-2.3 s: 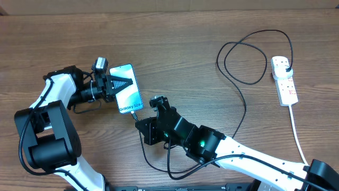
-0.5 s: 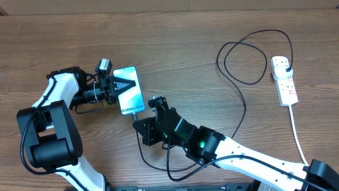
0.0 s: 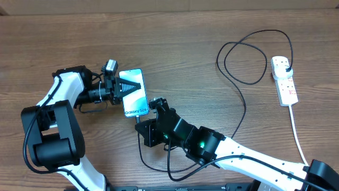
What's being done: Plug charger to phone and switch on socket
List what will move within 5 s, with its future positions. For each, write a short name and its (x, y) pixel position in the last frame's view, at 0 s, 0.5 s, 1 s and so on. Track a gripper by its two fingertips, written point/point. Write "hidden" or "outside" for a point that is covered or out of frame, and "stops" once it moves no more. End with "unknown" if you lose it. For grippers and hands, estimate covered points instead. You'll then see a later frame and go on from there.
Galaxy smartphone: (134, 93) (134, 93) (135, 93) (137, 94) (138, 94) (142, 95) (148, 96) (151, 95) (153, 92) (154, 92) (157, 94)
black charger cable plug: (138, 119) (138, 119) (138, 120) (140, 121) (141, 122) (144, 123) (148, 123) (151, 123) (153, 121) (155, 121) (159, 122)
robot's left gripper: (140, 86)/(140, 86) (141, 86)/(141, 86) (141, 86)/(141, 86) (143, 87)/(143, 87) (145, 88)/(145, 88) (148, 89)/(148, 89) (155, 89)/(155, 89) (160, 90)/(159, 90) (160, 86)/(160, 86) (160, 86)/(159, 82) (144, 84)/(150, 78)
robot's right gripper: (138, 125)/(138, 125) (139, 125)/(139, 125) (139, 126)/(139, 126) (140, 126)/(140, 126) (141, 128)/(141, 128) (140, 127)/(161, 122) (156, 116)/(171, 113) (154, 113)/(160, 112) (156, 111)/(158, 111) (157, 109)/(157, 109) (165, 111)/(165, 111)

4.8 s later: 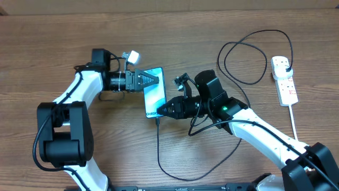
Galaxy smartphone: (155, 92) (160, 96) (166, 99) (172, 103) stops
black charger cable plug: (157, 121) (162, 123) (167, 125) (172, 127) (172, 127) (168, 128) stops
robot's left gripper: (154, 83)/(156, 79) (137, 88)/(148, 81) (126, 91)/(142, 85) (117, 93)/(136, 88) (110, 94)/(131, 90) stops
robot's right gripper: (160, 111)/(160, 111) (172, 112)/(172, 112) (174, 114)/(174, 114) (175, 118)/(175, 118) (174, 118)/(176, 119) (177, 117)/(183, 118) (176, 115)/(189, 117) (185, 100)/(209, 105) stops

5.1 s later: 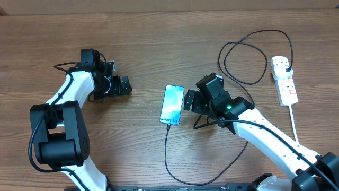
robot's right gripper: (187, 99)/(210, 104) (187, 99)/(210, 104) (187, 99)/(210, 104) (183, 90)/(206, 95) (201, 98)/(203, 98) (231, 68)/(251, 73) (247, 70)/(276, 81) (250, 71)/(279, 82) stops

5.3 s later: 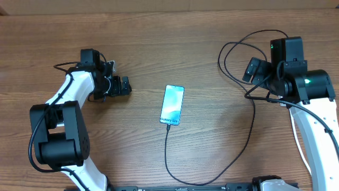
robot's right gripper: (250, 70)/(279, 81) (250, 71)/(279, 81) (250, 71)/(279, 81) (250, 70)/(279, 81) (250, 70)/(279, 81) (250, 70)/(279, 81) (250, 70)/(279, 81) (250, 70)/(280, 81) (257, 66)/(273, 72) (298, 46)/(312, 54) (298, 50)/(325, 69)

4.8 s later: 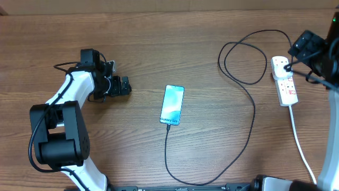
robot's right gripper: (298, 45)/(325, 62) (299, 57)/(324, 76) (309, 70)/(326, 91) (297, 78)/(312, 98) (294, 78)/(309, 98) (292, 79)/(307, 99) (291, 80)/(306, 99) (288, 82)/(304, 101) (287, 79)/(306, 97) (285, 76)/(305, 92) (285, 74)/(305, 91)

